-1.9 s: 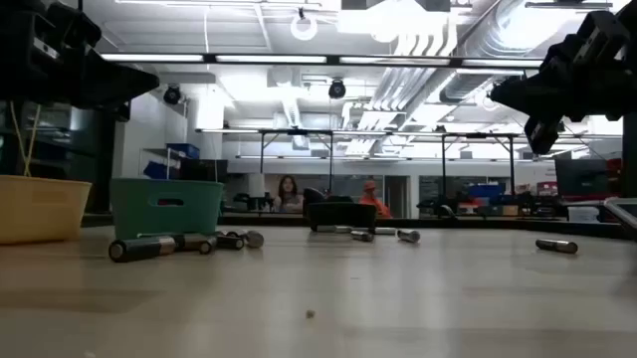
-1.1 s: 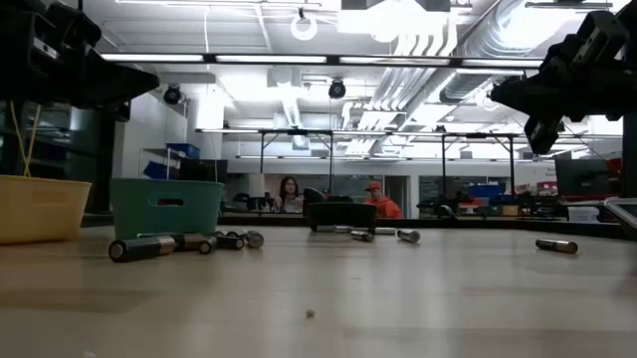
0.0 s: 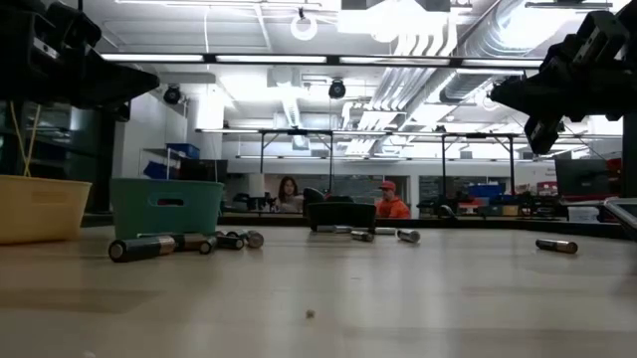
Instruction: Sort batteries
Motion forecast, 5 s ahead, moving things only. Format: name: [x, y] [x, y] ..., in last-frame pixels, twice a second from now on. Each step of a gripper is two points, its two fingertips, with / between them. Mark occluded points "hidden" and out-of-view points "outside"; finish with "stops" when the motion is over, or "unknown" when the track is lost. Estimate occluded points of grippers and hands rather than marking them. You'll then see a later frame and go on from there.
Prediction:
robot's right gripper: [492, 99]/[492, 99] [492, 99]/[492, 99] [492, 99]/[492, 99] [492, 99]/[492, 99] [492, 99]/[492, 99] [492, 99]/[492, 99] [492, 99]/[492, 99] [492, 99]/[492, 99] [492, 99]/[492, 99] [498, 30]/[498, 30] [430, 114]/[430, 114]

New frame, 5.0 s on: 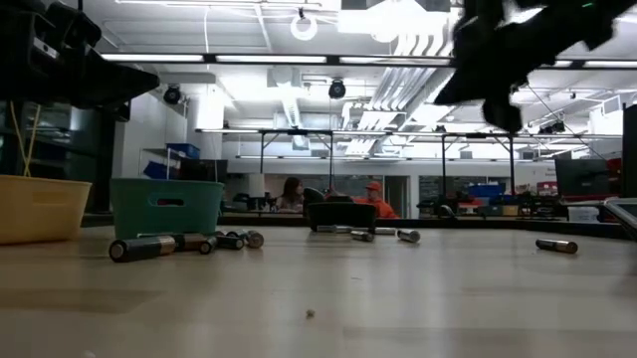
silver and black battery: [408, 236] [408, 236] [411, 236] [408, 236] [400, 237] [400, 237] [400, 237] [401, 237] [352, 215] [270, 179] hidden
robot's right gripper: [430, 114]/[430, 114] [395, 203]/[406, 205] [402, 231]/[419, 229] [411, 249]/[421, 248] [352, 182]/[352, 182] [368, 180]/[370, 181] [383, 215]/[396, 216] [404, 263]/[413, 257] [328, 172]/[330, 173] [217, 122]/[223, 130] [194, 135]/[202, 148]

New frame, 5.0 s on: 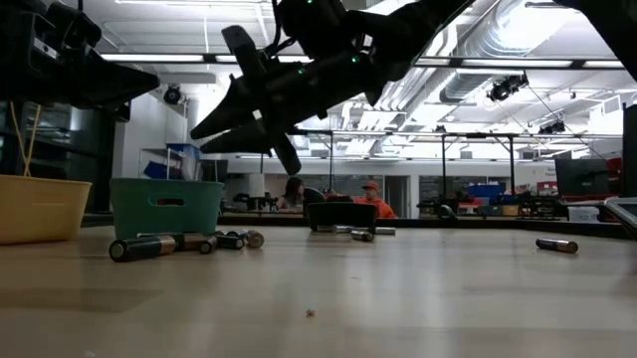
green plastic basket: [166, 209] [162, 209] [162, 209] [162, 209] [170, 206] [189, 200] [240, 196] [356, 184] [445, 196] [458, 213] [458, 216]
black and copper battery: [228, 242] [228, 242] [228, 242] [228, 242] [228, 242] [228, 242] [244, 243] [259, 244] [272, 243] [285, 242] [296, 241]
black and copper battery: [253, 239] [253, 239] [253, 239] [253, 239] [254, 239] [257, 239] [320, 241] [427, 247] [541, 252] hidden hidden
black and copper battery: [237, 238] [237, 238] [237, 238] [237, 238] [239, 238] [243, 238] [303, 239] [373, 244] [440, 250] [497, 256] [536, 259]
black and copper battery: [221, 238] [221, 238] [221, 238] [221, 238] [223, 238] [228, 238] [287, 238] [349, 242] [404, 247] [455, 252] [489, 255]
robot's right gripper: [194, 135]/[202, 148] [197, 142]/[211, 160] [199, 117]/[211, 137] [245, 185]/[258, 198] [185, 143]/[202, 160] [199, 199]/[218, 201] [273, 197]/[273, 197] [371, 174]/[371, 174] [491, 199]/[491, 199] [479, 204]/[488, 206] [524, 165]/[539, 162]

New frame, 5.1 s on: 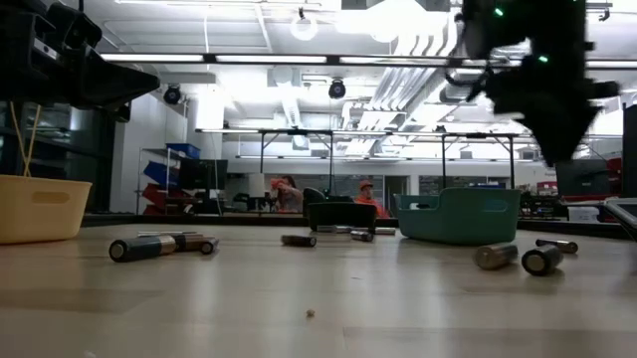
green plastic basket: [458, 216] [458, 216] [452, 215] [446, 215] stops
black and copper battery: [299, 241] [311, 240] [319, 239] [327, 238] [336, 238] [341, 237] stops
black and copper battery: hidden hidden hidden hidden hidden [629, 241] [614, 230] [574, 202] [444, 160] hidden hidden
robot's left gripper: [159, 85]/[159, 85] [159, 85]/[159, 85] [159, 85]/[159, 85] [159, 85]/[159, 85] [159, 85]/[159, 85] [159, 85]/[159, 85] [159, 85]/[159, 85] [159, 85]/[159, 85] [159, 86]/[159, 86] [160, 84]/[160, 84] [158, 20]/[158, 20]
robot's right gripper: [557, 170]/[573, 165] outside outside outside outside outside outside [558, 202]/[559, 201] [440, 163]/[445, 165] [402, 147]/[418, 156] [359, 105]/[371, 121]

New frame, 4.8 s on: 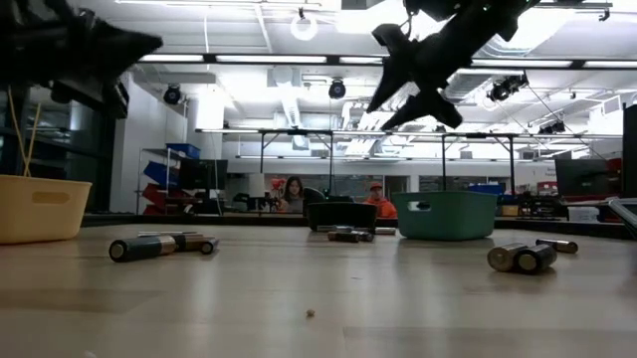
silver and black battery: [334, 229] [334, 229] [334, 229] [334, 229] [334, 229] [334, 229] [334, 229] [333, 229] [331, 229] [326, 230] [334, 215]
robot's left gripper: [163, 41]/[163, 41] [191, 46]/[191, 46] [214, 69]/[214, 69] [237, 99]/[237, 99] [268, 101]/[268, 101] [263, 102]/[263, 102] [255, 126]/[255, 126] [253, 132]/[253, 132] [251, 134]/[251, 134] [252, 132]/[252, 132] [253, 129]/[253, 129]
robot's right gripper: [366, 114]/[379, 129] [353, 117]/[365, 133] [320, 185]/[320, 185] [340, 205]/[340, 205] [342, 203]/[342, 203] [324, 205]/[327, 205] [324, 221]/[329, 216] [325, 230]/[332, 225] [335, 237]/[339, 236] [338, 241]/[340, 241] [344, 219]/[344, 219]

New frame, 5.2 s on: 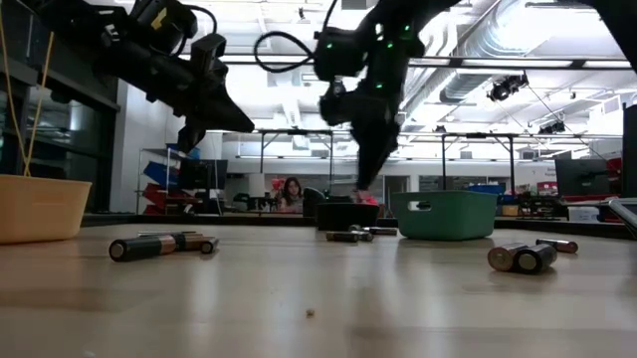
silver and black battery: [362, 236] [362, 236] [362, 236] [362, 236] [364, 236] [381, 179] hidden hidden hidden hidden hidden
silver and black battery: [345, 198] [418, 172] hidden hidden hidden hidden hidden hidden hidden hidden hidden
silver and black battery: [382, 231] [382, 231] [382, 231] [382, 231] [382, 231] [382, 231] [382, 231] [382, 231] [382, 230] [381, 227] [414, 179]
robot's left gripper: [253, 130]/[253, 130] [268, 96]/[268, 96] [282, 107]/[282, 107] [273, 130]/[273, 130] [263, 143]/[263, 143] [268, 130]/[268, 130] [271, 135]/[271, 135] stops
robot's right gripper: [365, 186]/[366, 186] [438, 172]/[438, 172] [459, 179]/[462, 178] [353, 165]/[369, 176] [353, 232]/[372, 236] [354, 178]/[356, 179] [445, 183]/[447, 184] [384, 147]/[399, 156] [367, 218]/[375, 217] [385, 242]/[387, 242] [405, 172]/[405, 172]

